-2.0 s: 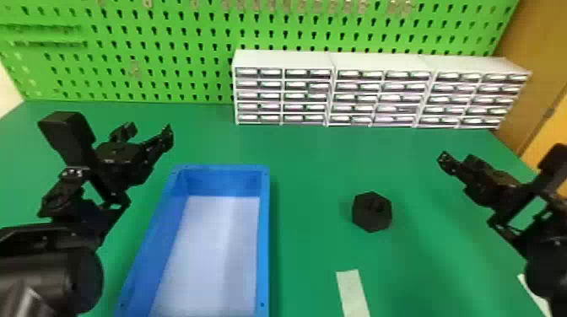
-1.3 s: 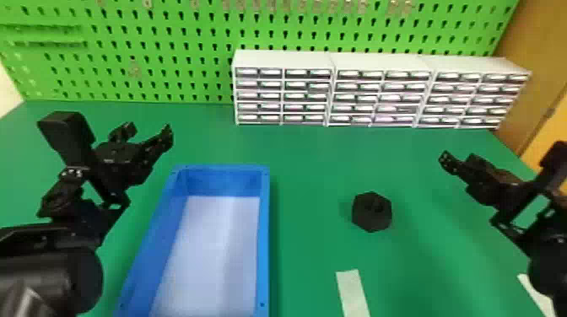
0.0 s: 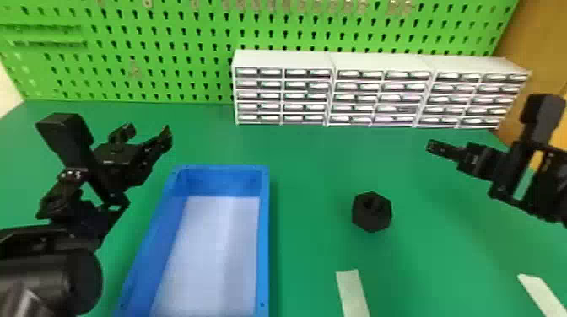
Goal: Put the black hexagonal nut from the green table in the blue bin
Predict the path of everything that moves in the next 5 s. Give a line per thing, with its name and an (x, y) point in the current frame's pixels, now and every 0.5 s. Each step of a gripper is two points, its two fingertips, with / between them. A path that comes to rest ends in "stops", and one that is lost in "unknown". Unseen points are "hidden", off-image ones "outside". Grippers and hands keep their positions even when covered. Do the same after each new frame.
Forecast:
robot's right gripper: (429, 143)/(455, 151) (425, 153)/(454, 159) (426, 168)/(459, 172) (406, 175)/(436, 178) (392, 189)/(421, 191) (386, 196)/(414, 197) (374, 194)/(400, 194) (369, 196)/(395, 195) (370, 200)/(396, 199) (372, 203)/(398, 201) (373, 205)/(399, 203)

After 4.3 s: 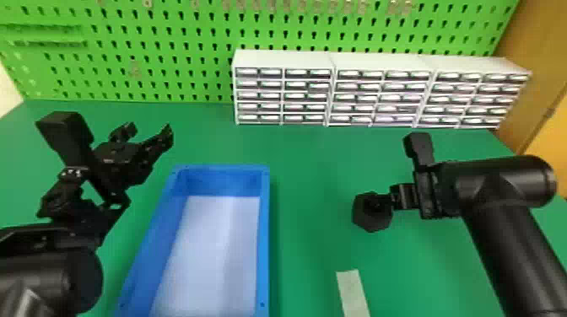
black hexagonal nut: (372, 212) (372, 212) (372, 213) (372, 214) (373, 215) (376, 214) (377, 213) (377, 213) (389, 202) (384, 171) (365, 132)
robot's right gripper: (371, 202)/(397, 200) (372, 204)/(398, 203) (373, 207)/(399, 205) (375, 210)/(401, 208) (376, 211)/(402, 210) (380, 212)/(394, 211) (382, 212)/(392, 211) (381, 211)/(391, 210) (390, 206)/(400, 205) (416, 173)/(424, 173) (409, 118)/(417, 118)

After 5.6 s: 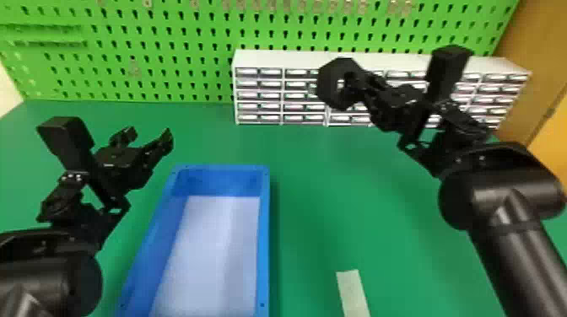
black hexagonal nut: (341, 84) (300, 112) (259, 140) (218, 168) (220, 182) (222, 196) (235, 202) (234, 218) (234, 225) stops
robot's right gripper: (353, 75)/(362, 73) (296, 91)/(304, 87) (249, 131)/(256, 126) (225, 157)/(232, 151) (214, 168)/(221, 162) (209, 178)/(230, 159) (212, 175)/(232, 156) (233, 163)/(254, 147) (276, 141)/(298, 130) (341, 120)/(365, 115) (395, 119)/(420, 119)

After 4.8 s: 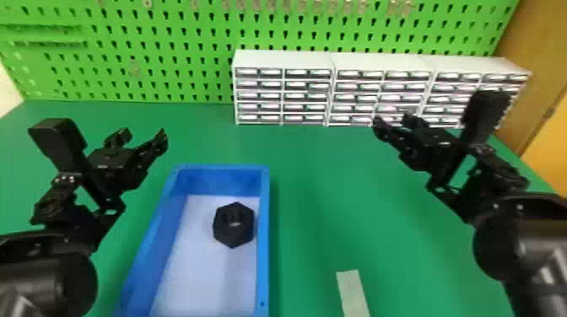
robot's left gripper: (133, 129)/(165, 129) (131, 131)/(162, 131) (129, 134)/(160, 134) (129, 147)/(158, 144) (131, 156)/(159, 153) (134, 155)/(162, 153) (135, 154)/(164, 152) (157, 150)/(186, 149) (161, 149)/(191, 149) (160, 147)/(189, 147) (157, 146)/(187, 146)
robot's right gripper: (374, 117)/(399, 114) (429, 128)/(454, 131) (475, 149)/(500, 157) (485, 165)/(508, 175) (478, 176)/(501, 187) (475, 183)/(496, 194) (490, 191)/(511, 203) stops

